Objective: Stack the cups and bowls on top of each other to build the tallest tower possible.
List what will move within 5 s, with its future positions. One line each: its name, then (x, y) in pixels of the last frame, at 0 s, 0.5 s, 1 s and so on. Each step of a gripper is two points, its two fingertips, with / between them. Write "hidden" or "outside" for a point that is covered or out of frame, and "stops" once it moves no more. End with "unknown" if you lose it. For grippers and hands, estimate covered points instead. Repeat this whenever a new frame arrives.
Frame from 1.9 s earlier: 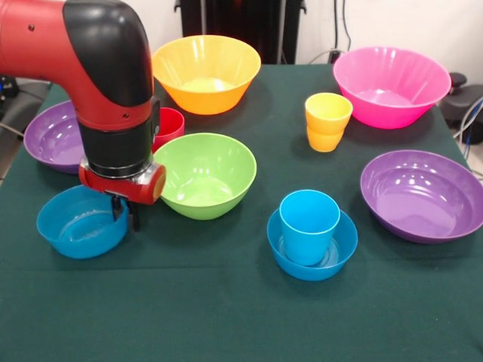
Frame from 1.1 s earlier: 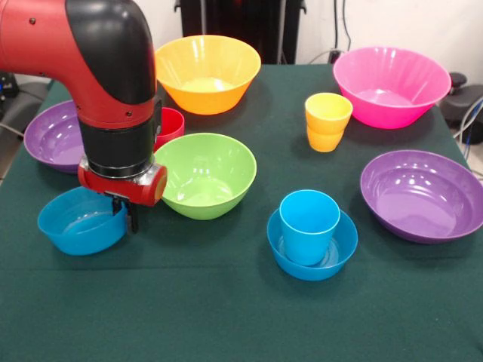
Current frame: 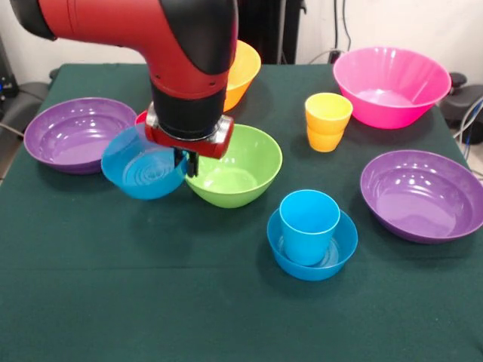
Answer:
translucent blue bowl: (144, 161) (135, 146) (122, 127) (136, 147) (168, 176) (198, 185) (216, 175) (222, 163) (222, 153) (222, 168) (236, 181)
gripper: (187, 175)/(187, 175) (182, 158)/(182, 158) (166, 136)/(166, 136) (178, 156)/(178, 156) (208, 192)/(208, 192) (234, 203)/(234, 203) (254, 195)/(254, 195) (262, 181)/(262, 181) (263, 174)/(263, 174) (265, 190)/(265, 190) (276, 209)/(276, 209)

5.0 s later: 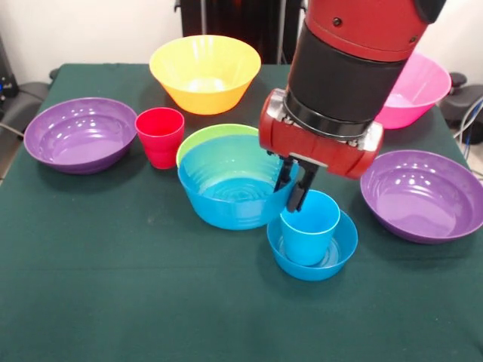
translucent blue bowl: (238, 182) (266, 182) (292, 183) (302, 187) (301, 202) (297, 230) (300, 235) (307, 235) (317, 228) (316, 204) (312, 182)
blue cup: (309, 226) (309, 226) (309, 226) (309, 226) (309, 226) (301, 227) (301, 230) (304, 233) stops
gripper: (277, 210)/(277, 210) (300, 216)/(300, 216) (324, 219)/(324, 219) (338, 222)/(338, 222) (339, 230)/(339, 230) (331, 252)/(331, 252) (330, 266)/(330, 266) (340, 269)/(340, 269) (352, 267)/(352, 267) (356, 245)/(356, 245) (345, 212)/(345, 212)

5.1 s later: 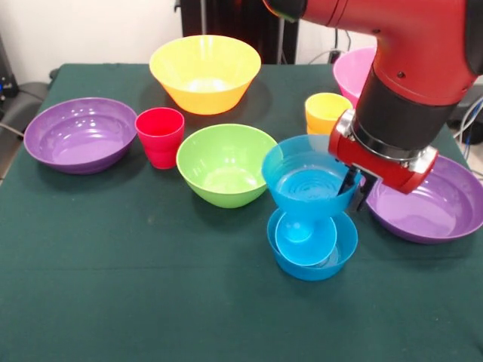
translucent blue bowl: (311, 177) (315, 184) (313, 184) (313, 176) (315, 162) (320, 158) (325, 176) (334, 196) (331, 222) (311, 247) (289, 259)
gripper: (343, 208)/(343, 208) (339, 221)/(339, 221) (337, 221)/(337, 221) (341, 215)/(341, 215) (344, 184)/(344, 184) (355, 182)/(355, 182) (362, 203)/(362, 203) (373, 220)/(373, 220) (375, 249)/(375, 249) (351, 281)/(351, 281) (326, 297)/(326, 297)

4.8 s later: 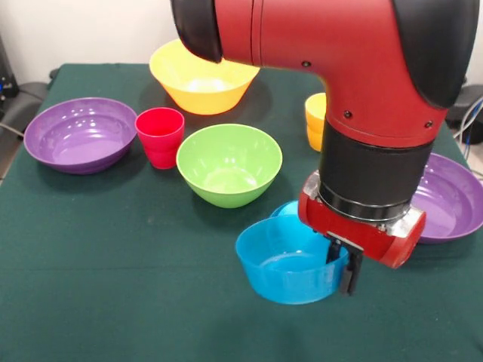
translucent blue bowl: (292, 259) (285, 260) (312, 260) (323, 254) (310, 247) (299, 239) (304, 228) (313, 222) (313, 205) (308, 185) (308, 173)
blue cup: (311, 232) (309, 232) (310, 228) (312, 218) (309, 214) (310, 212) (312, 212) (313, 211) (314, 200) (314, 184) (316, 175)
translucent blue bowl: (312, 241) (312, 241) (312, 240) (312, 228) (312, 221) (312, 218) (312, 218) (312, 217) (312, 203) (311, 187) (313, 180)
gripper: (335, 292)/(335, 292) (319, 297)/(319, 297) (345, 287)/(345, 287) (359, 280)/(359, 280) (349, 270)/(349, 270) (330, 267)/(330, 267) (332, 259)/(332, 259) (348, 251)/(348, 251) (352, 234)/(352, 234) (341, 209)/(341, 209) (340, 195)/(340, 195)

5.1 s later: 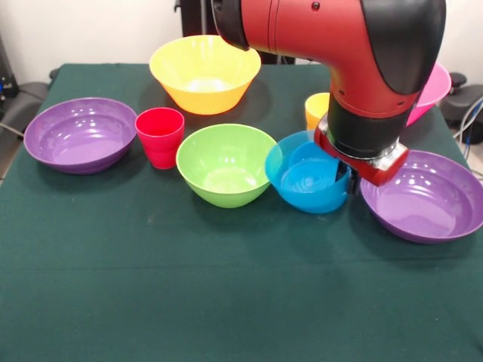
translucent blue bowl: (308, 170) (312, 156) (315, 132) (315, 128) (313, 127) (306, 107) (300, 85) (306, 86) (295, 110) (274, 119) (270, 125)
blue cup: (316, 173) (319, 161) (320, 155) (321, 155) (320, 156) (324, 156) (324, 156) (324, 156) (324, 156) (324, 156) (327, 158)
gripper: (340, 193)/(340, 193) (344, 180)/(344, 180) (349, 159)/(349, 159) (349, 153)/(349, 153) (348, 153)/(348, 153) (342, 138)/(342, 138) (335, 113)/(335, 113) (342, 108)/(342, 108) (329, 137)/(329, 137) (297, 147)/(297, 147) (291, 152)/(291, 152)

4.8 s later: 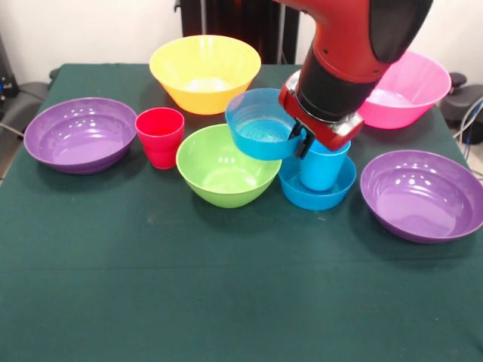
translucent blue bowl: (266, 124) (276, 127) (274, 127) (273, 126) (270, 122) (263, 121) (261, 124) (269, 130) (281, 128) (296, 124) (310, 123)
blue cup: (324, 156) (333, 161) stops
gripper: (289, 150)/(289, 150) (297, 153)/(297, 153) (296, 155)/(296, 155) (295, 152)/(295, 152) (292, 148)/(292, 148) (286, 148)/(286, 148) (283, 151)/(283, 151) (292, 162)/(292, 162) (304, 159)/(304, 159) (319, 155)/(319, 155) (336, 155)/(336, 155)

